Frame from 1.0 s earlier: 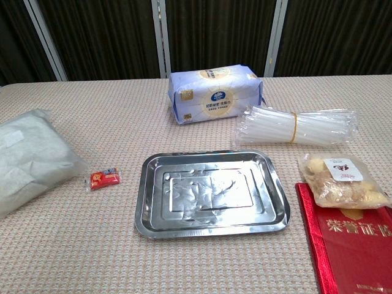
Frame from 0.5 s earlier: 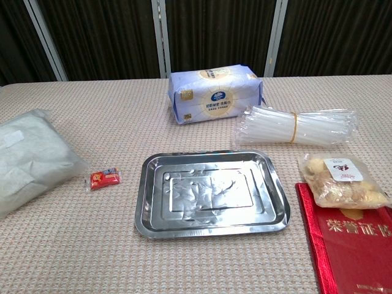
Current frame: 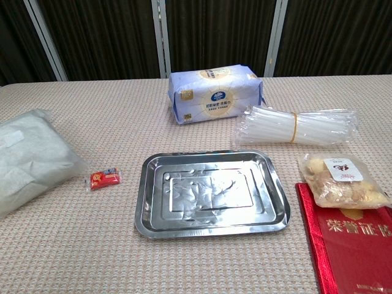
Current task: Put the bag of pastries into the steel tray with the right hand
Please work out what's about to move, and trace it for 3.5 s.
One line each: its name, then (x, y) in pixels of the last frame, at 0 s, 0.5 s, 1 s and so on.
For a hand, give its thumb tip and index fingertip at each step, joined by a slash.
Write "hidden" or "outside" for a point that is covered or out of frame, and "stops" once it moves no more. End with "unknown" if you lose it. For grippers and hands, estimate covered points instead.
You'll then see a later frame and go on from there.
clear bag of pastries: (343, 181) (343, 181) (343, 181) (343, 181) (327, 171) (277, 163) (207, 180) (179, 187)
right robot hand: outside outside (382, 206)/(334, 134) (364, 214)/(319, 157) (331, 195)/(301, 157) (280, 171)/(257, 128) (230, 167)/(198, 111) (271, 144)/(241, 88)

